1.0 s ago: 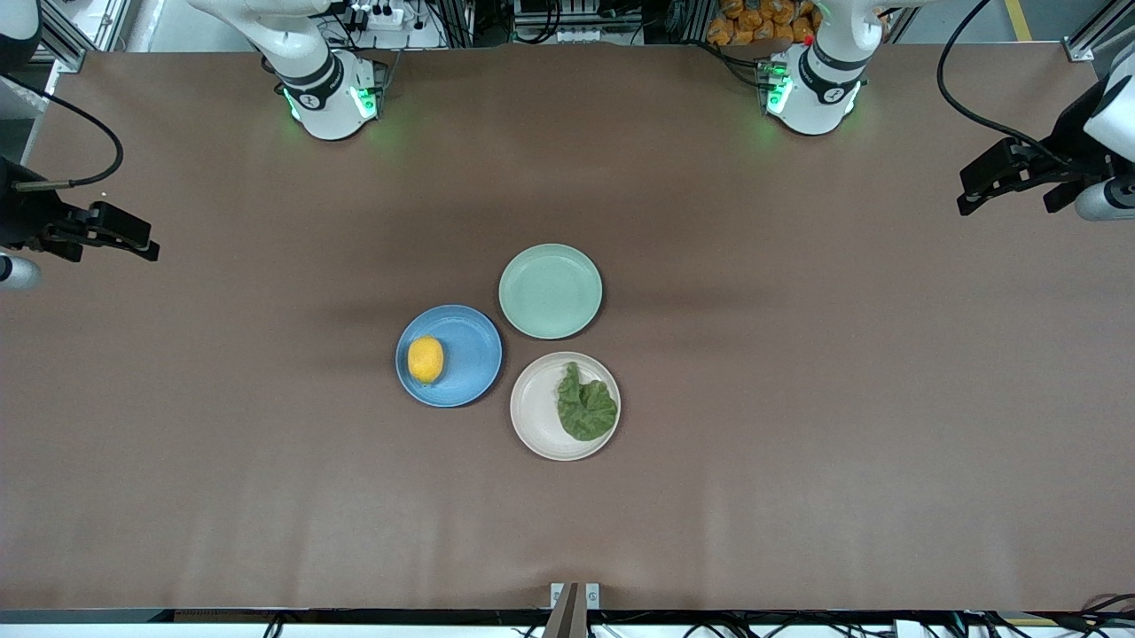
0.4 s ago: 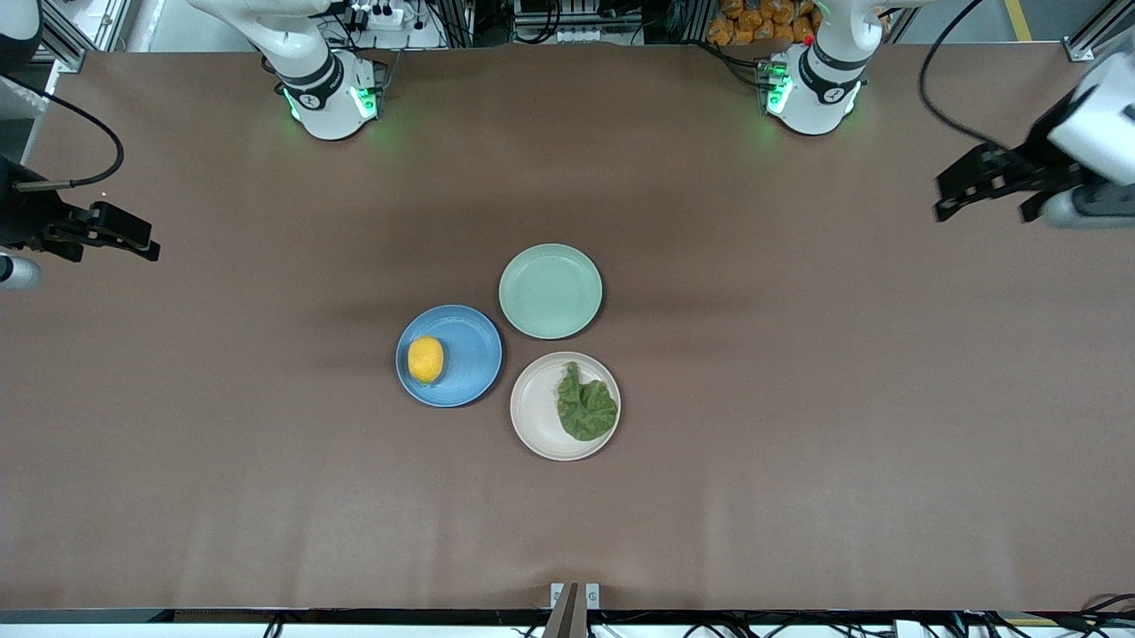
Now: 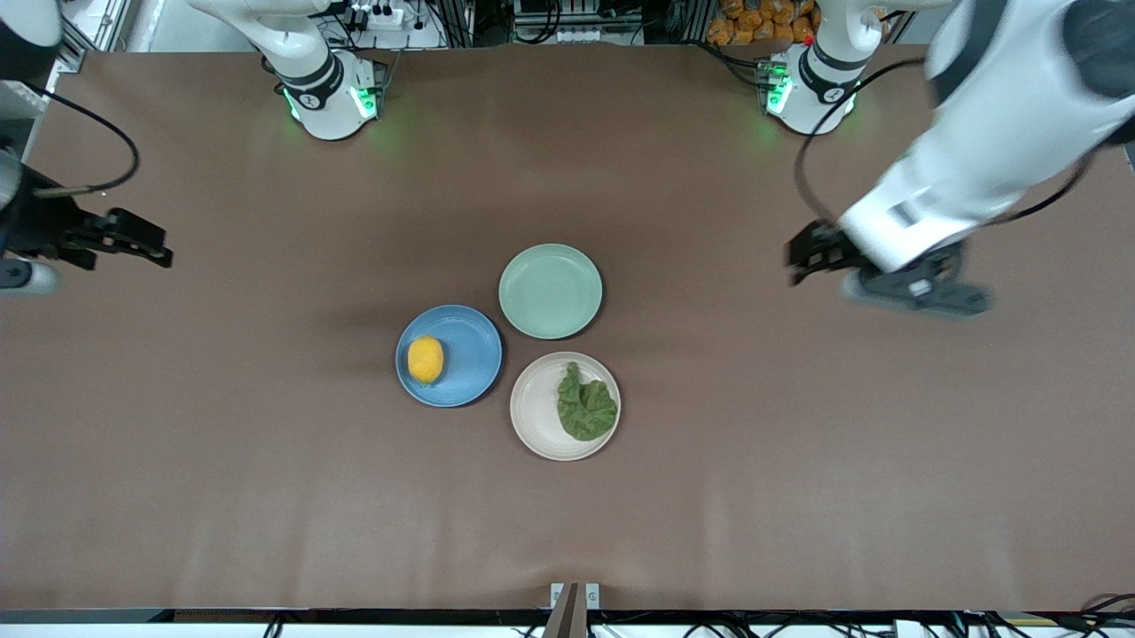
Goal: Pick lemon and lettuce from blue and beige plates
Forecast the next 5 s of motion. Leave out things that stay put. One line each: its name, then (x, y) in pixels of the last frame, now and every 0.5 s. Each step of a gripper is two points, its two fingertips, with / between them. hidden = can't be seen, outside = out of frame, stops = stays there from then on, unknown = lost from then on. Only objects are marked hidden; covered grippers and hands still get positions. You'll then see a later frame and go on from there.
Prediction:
yellow lemon: (426, 360) (426, 360) (426, 360) (426, 360) (426, 360) (408, 359) (354, 357) (285, 356) stops
green lettuce leaf: (585, 404) (585, 404) (585, 404) (585, 404) (585, 404) (585, 405) (585, 409) (587, 413) (617, 432) (732, 449) (819, 450)
robot's left gripper: (793, 282)/(864, 294) (640, 356)/(700, 369) (554, 377)/(606, 394) (556, 386)/(602, 406) (554, 378)/(597, 399) (561, 383)/(597, 401) (566, 387)/(592, 400) (580, 395)/(583, 396) (603, 407)/(605, 408) (731, 428)/(734, 428) (834, 426)/(843, 426)
robot's right gripper: (101, 265)/(171, 262) (241, 326)/(301, 322) (334, 354)/(386, 350) (400, 368)/(446, 367) (403, 362)/(448, 364) (414, 361)/(443, 362) (365, 357)/(396, 358) (271, 360)/(302, 358) (267, 350)/(296, 348) (244, 352)/(289, 348) (146, 342)/(202, 339)

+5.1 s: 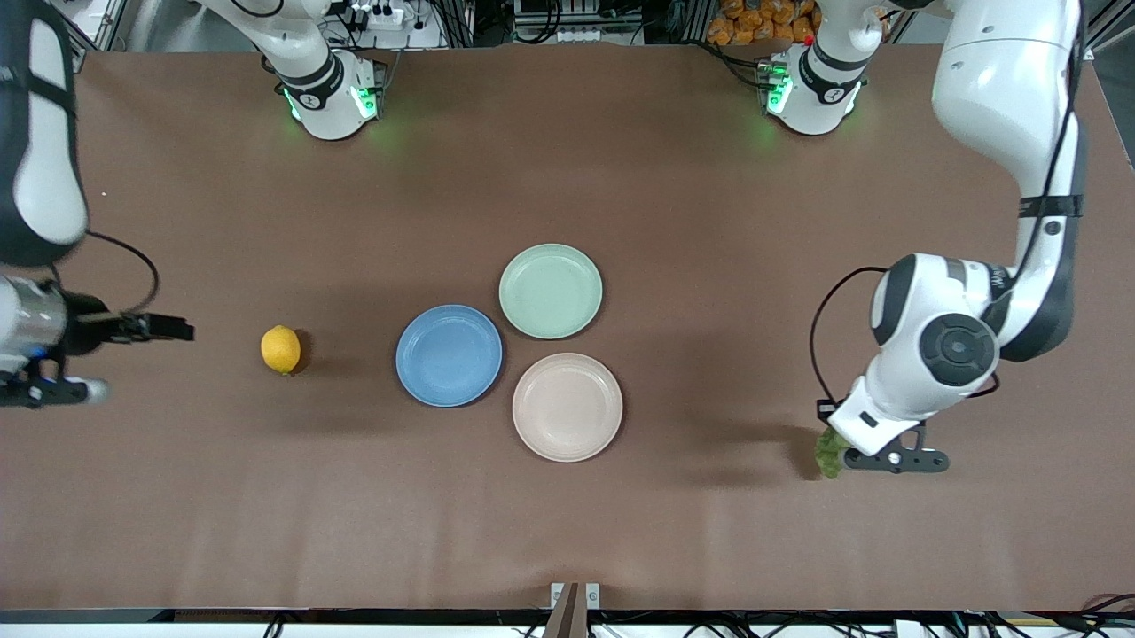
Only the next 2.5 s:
robot's left gripper: (840, 425)/(856, 426) (860, 364)/(927, 364) (891, 271)/(972, 270) (913, 244)/(992, 241) (929, 226)/(1008, 222) (944, 230)/(1022, 224)
robot's right gripper: (131, 335)/(189, 332) (83, 274)/(150, 272) (98, 238)/(169, 236) stops

